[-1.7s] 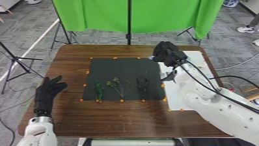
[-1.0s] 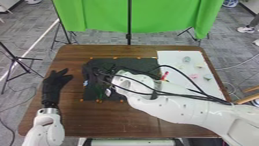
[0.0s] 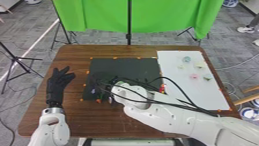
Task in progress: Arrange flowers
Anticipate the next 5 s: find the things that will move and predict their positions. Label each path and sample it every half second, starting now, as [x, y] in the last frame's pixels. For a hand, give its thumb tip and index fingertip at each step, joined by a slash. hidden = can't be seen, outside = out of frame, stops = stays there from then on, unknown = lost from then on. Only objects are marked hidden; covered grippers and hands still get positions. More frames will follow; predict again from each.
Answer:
pink flower head: [194, 77] [194, 77] [194, 77] [194, 77] hidden [194, 77] [194, 77] hidden hidden hidden [103, 54]
left hand: [74, 75]/[68, 67] [76, 76]/[70, 68] [78, 76]/[72, 68] [76, 78]/[70, 70] [74, 81]/[69, 73] [74, 82]/[68, 74] [74, 83]/[69, 75] [74, 83]/[69, 75] [75, 84]/[69, 75] [72, 83]/[67, 75] [59, 79]/[55, 75]
right hand: [95, 92]/[91, 89] [94, 93]/[90, 90] [93, 93]/[88, 91] [101, 90]/[97, 83] [140, 69]/[142, 57] [172, 67]/[176, 55] [187, 75]/[191, 66] [191, 80]/[194, 73] [192, 82]/[192, 78] [156, 58]/[155, 55] [104, 54]/[100, 52]

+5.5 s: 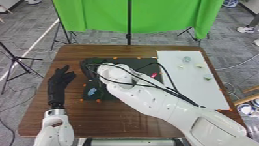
left hand: [75, 75]/[68, 66] [75, 75]/[67, 66] [76, 75]/[69, 66] [77, 76]/[70, 67] [78, 76]/[71, 67] [78, 77]/[71, 67] [77, 77]/[70, 68] [76, 79]/[69, 70] [77, 83]/[72, 74] stops
right hand: [91, 79]/[88, 76] [97, 80]/[93, 77] [99, 80]/[95, 77] [101, 79]/[98, 76] [103, 78]/[99, 75] [102, 79]/[97, 75] [100, 80]/[94, 75] [85, 56]/[84, 42] [151, 35]/[157, 21] [196, 49]/[204, 37] [207, 66]/[214, 57]

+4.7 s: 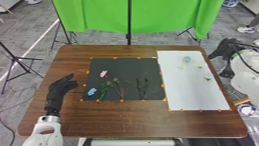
bluish-white flower head: [208, 77] [208, 77] hidden hidden [156, 42] [118, 64] [109, 77] [108, 79] [109, 80] [111, 80] [113, 80]
left hand: [78, 84]/[73, 75] [78, 84]/[74, 74] [79, 84]/[74, 74] [79, 84]/[74, 74] [79, 84]/[74, 75] [80, 83]/[76, 73] [81, 82]/[77, 72] [82, 82]/[79, 72] stops
right hand: [209, 58]/[218, 47] [205, 72]/[212, 64] [206, 80]/[208, 75] [207, 80]/[209, 76] [156, 45]/[156, 38] [120, 67]/[117, 62] [112, 79]/[108, 74] [111, 81]/[107, 76] [111, 81]/[108, 76] [114, 82]/[109, 76] [120, 72]/[118, 64]

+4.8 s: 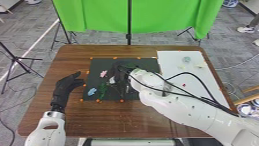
small cream flower head: [181, 67] hidden [181, 67] [181, 67] [177, 66] [155, 64] [134, 62] [117, 61] [119, 67] [120, 74] [122, 79]
right hand: [115, 82]/[110, 75] [127, 57]/[131, 46] [160, 46]/[169, 37] [177, 61]/[182, 52] [175, 69]/[177, 64] [155, 66]/[156, 61] [135, 63]/[135, 58] [120, 62]/[119, 57] [122, 68]/[120, 63] [123, 75]/[121, 70] [125, 80]/[122, 74]

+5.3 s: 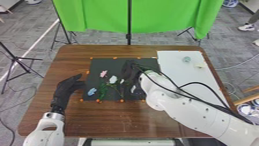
large cream flower head: [199, 65] [199, 65] [199, 65] [199, 65] [199, 65] [191, 65] [169, 66] [148, 67] [136, 68] [138, 71] [141, 74]
right hand: [126, 82]/[122, 76] [124, 75]/[123, 67] [161, 35]/[173, 21] [175, 49]/[182, 39] [189, 64]/[191, 57] [190, 72]/[189, 67] [170, 70]/[169, 65] [150, 69]/[148, 63] [139, 70]/[137, 63] [140, 73]/[140, 66] [140, 76]/[141, 69]

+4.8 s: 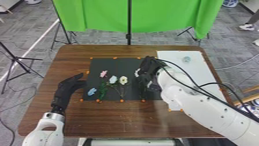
large cream flower head: [140, 73] [144, 77] stops
grey-blue flower head: [187, 60] [187, 60] [187, 60] [187, 60] hidden hidden hidden [187, 60] [182, 56] [161, 70] [153, 85]
left hand: [86, 84]/[83, 74] [86, 84]/[83, 74] [86, 84]/[83, 74] [86, 84]/[83, 75] [86, 84]/[83, 74] [87, 84]/[83, 74] [87, 83]/[84, 73] [87, 82]/[84, 73] [86, 82]/[83, 73] [76, 79]/[71, 71] [78, 79]/[73, 71]
right hand: [140, 75]/[141, 68] [140, 78]/[141, 71] [140, 73]/[142, 66] [138, 73]/[144, 66] [156, 64]/[162, 56] [174, 56]/[180, 45] [180, 61]/[184, 52] [186, 66]/[188, 59] [183, 59]/[184, 54] [163, 72]/[163, 67] [156, 87]/[155, 81]

